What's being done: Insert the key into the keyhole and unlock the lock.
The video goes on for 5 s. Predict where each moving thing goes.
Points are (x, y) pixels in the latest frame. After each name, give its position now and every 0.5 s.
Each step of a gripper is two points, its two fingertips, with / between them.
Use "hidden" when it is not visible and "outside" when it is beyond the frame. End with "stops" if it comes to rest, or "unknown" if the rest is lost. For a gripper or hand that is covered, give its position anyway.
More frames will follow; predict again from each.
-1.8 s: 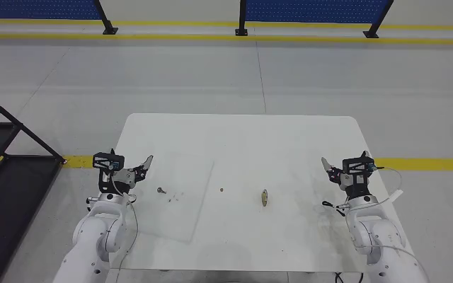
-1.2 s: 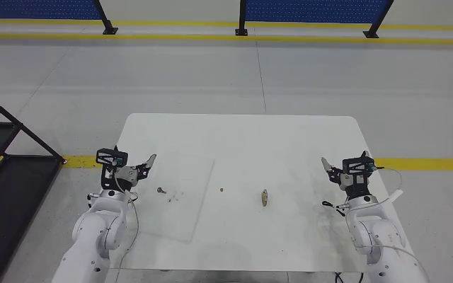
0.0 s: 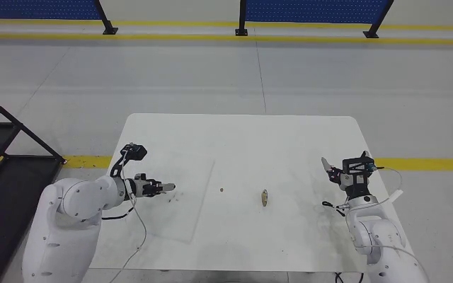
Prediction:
small silver key: (161, 190) (161, 190) (161, 190) (161, 187) (160, 182) (157, 174) (144, 170) stops
robot's left gripper: (143, 183)/(176, 188) (145, 186)/(177, 189) (155, 189)/(170, 191) (160, 190)/(166, 191) (160, 187)/(160, 187) (158, 171)/(158, 171) (140, 170)/(140, 170) stops
robot's right gripper: (319, 159)/(364, 153) (319, 159)/(364, 153) (319, 159)/(364, 153) (319, 159)/(364, 153) (319, 159)/(364, 153) (319, 159)/(364, 153) (319, 159)/(364, 153) (319, 159)/(364, 153) (287, 161)/(330, 149) (270, 178)/(311, 166) (267, 180)/(308, 170)

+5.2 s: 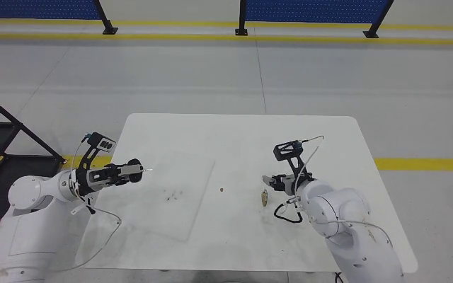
small silver key: (145, 170) (145, 170) (145, 170) (145, 170) (145, 170) (145, 170) (145, 170) (145, 170) (145, 170) (147, 170) (161, 173)
brass padlock: (265, 197) (265, 197) (265, 197) hidden hidden hidden hidden (240, 173) (239, 173) (238, 172) (240, 166)
robot's left gripper: (143, 169)/(143, 169) (143, 169)/(143, 169) (143, 169)/(143, 169) (143, 169)/(143, 169) (143, 169)/(143, 169) (143, 169)/(143, 169) (143, 169)/(143, 169) (143, 169)/(143, 169) (143, 169)/(143, 169) (143, 169)/(143, 169) (161, 172)/(161, 172)
robot's right gripper: (259, 181)/(299, 170) (248, 194)/(287, 179) (248, 201)/(285, 184) (248, 207)/(283, 188) (256, 206)/(273, 196) (259, 204)/(268, 198) (261, 198)/(262, 198) (240, 182)/(241, 182) (232, 174)/(232, 174) (232, 174)/(232, 175) (235, 166)/(235, 166)

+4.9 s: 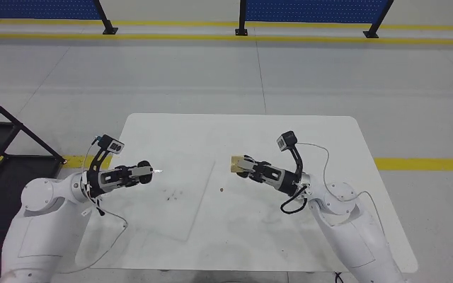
small silver key: (155, 171) (185, 181) (192, 178) (200, 176) (206, 174) stops
brass padlock: (241, 165) (239, 171) (234, 174) (229, 176) stops
robot's left gripper: (154, 170)/(154, 170) (183, 180)/(183, 180) (198, 178)/(198, 178) (202, 173)/(202, 173) (205, 175)/(205, 175) (208, 174)/(208, 174) (209, 174)/(209, 174) (207, 175)/(207, 175) (208, 177)/(208, 177) (209, 177)/(209, 177) (205, 176)/(205, 176)
robot's right gripper: (235, 165)/(235, 165) (234, 170)/(233, 170) (229, 175)/(228, 176) (222, 179)/(222, 179) stops

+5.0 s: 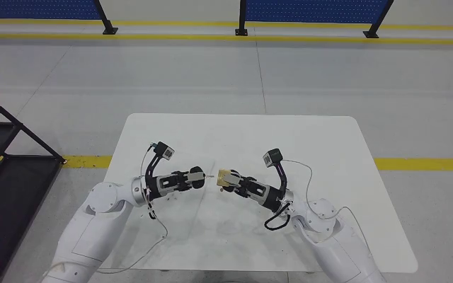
small silver key: (207, 176) (198, 175) (190, 163) (193, 163) (197, 163) (201, 163) (198, 162) (195, 160) (195, 160) (204, 171) (205, 169)
robot's left gripper: (205, 176)/(205, 176) (196, 175)/(196, 175) (187, 163)/(187, 163) (199, 170)/(199, 170) (202, 169)/(202, 170) (200, 165)/(200, 165) (191, 169)/(191, 169) (194, 163)/(194, 164) (194, 163)/(194, 163) (203, 174)/(203, 174) (203, 172)/(203, 172)

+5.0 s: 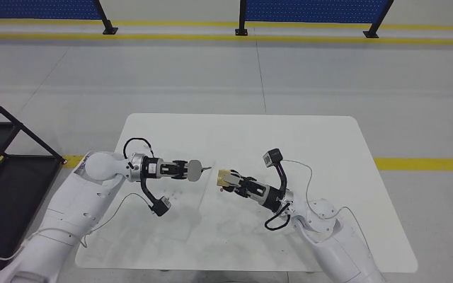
small silver key: (205, 169) (204, 178) (204, 183) (205, 182) (207, 181) (208, 181) (209, 181) (210, 180) stops
robot's left gripper: (203, 172)/(203, 172) (202, 177)/(202, 177) (201, 185)/(201, 185) (204, 186)/(204, 186) (205, 184)/(205, 184) (207, 183)/(207, 183) (207, 184)/(207, 184) (207, 184)/(207, 184) (208, 184)/(208, 184) (211, 183)/(211, 183) (213, 182)/(213, 182)

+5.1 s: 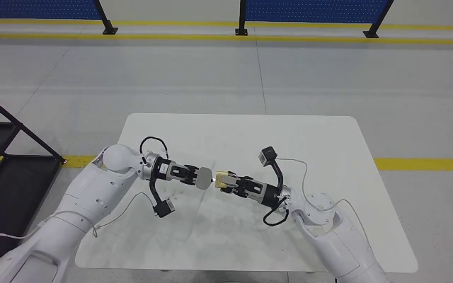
robot's left gripper: (213, 182)/(213, 182) (198, 173)/(201, 179) (190, 167)/(194, 186) (186, 120)/(193, 166) (203, 123)/(202, 174) (202, 134)/(198, 184) (205, 137)/(205, 170) (201, 163)/(195, 168) (206, 177)/(201, 178) (207, 177)/(199, 178) (208, 179)/(203, 180)

